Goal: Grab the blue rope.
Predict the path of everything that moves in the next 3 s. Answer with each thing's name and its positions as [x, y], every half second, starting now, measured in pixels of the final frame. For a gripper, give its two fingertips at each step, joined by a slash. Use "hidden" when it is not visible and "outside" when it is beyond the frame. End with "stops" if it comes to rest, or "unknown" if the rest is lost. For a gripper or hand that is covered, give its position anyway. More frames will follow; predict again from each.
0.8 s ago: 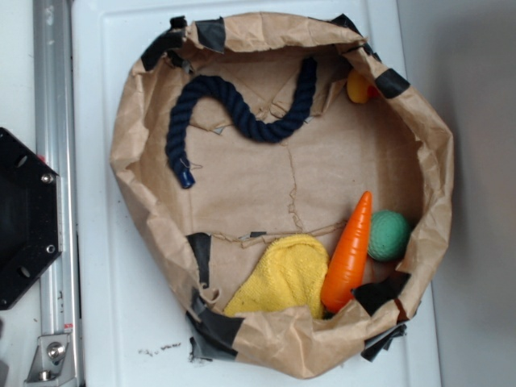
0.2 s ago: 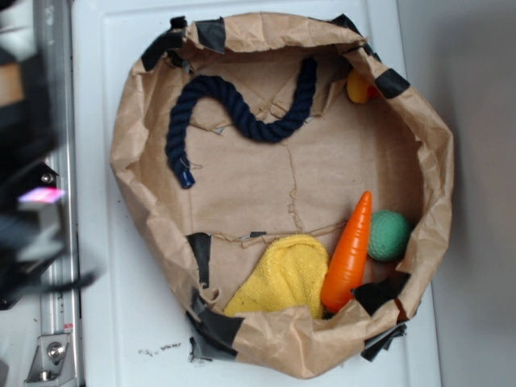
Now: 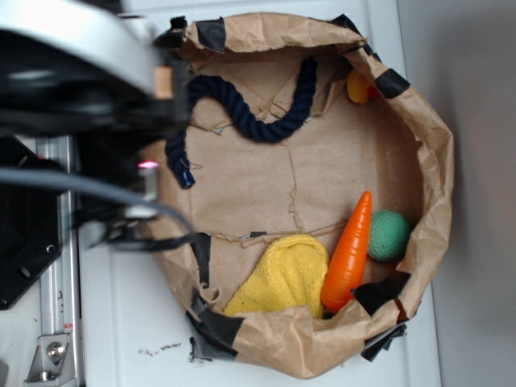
black robot gripper: [141, 165]/[149, 93] [200, 159]/[220, 103] [212, 133]/[237, 89] [214, 119]/[240, 79] [219, 112]/[242, 81] [223, 108]/[239, 86] [225, 106]/[238, 89]

